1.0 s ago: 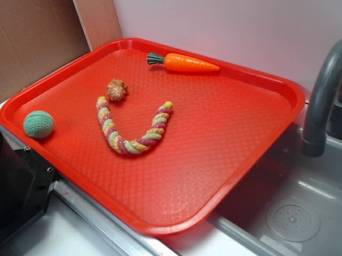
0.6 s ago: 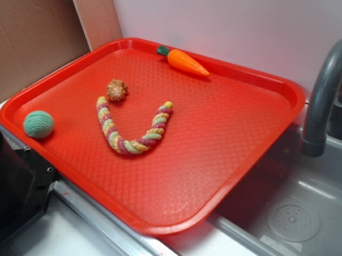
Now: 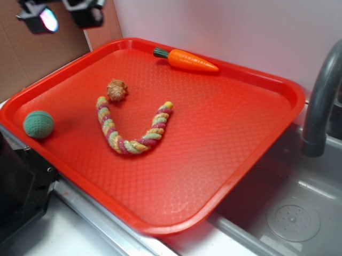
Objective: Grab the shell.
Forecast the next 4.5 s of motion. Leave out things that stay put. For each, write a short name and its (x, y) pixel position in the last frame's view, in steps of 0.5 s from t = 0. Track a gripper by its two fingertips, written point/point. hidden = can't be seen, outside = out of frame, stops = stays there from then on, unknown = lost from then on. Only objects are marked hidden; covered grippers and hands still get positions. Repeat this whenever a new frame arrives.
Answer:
brown spiral seashell: (117, 90) (117, 90) (117, 90) (115, 89) (113, 89) (113, 89) (113, 89) (111, 87) (110, 75) (115, 21)
robot's right gripper: (61, 33)/(98, 28) (76, 41)/(114, 36) (91, 72)/(129, 74) (98, 95)/(133, 101) (103, 71)/(120, 73) (110, 22)/(125, 22) (95, 68)/(127, 69) (101, 97)/(131, 100) (108, 85)/(131, 89) (121, 15)/(149, 14)

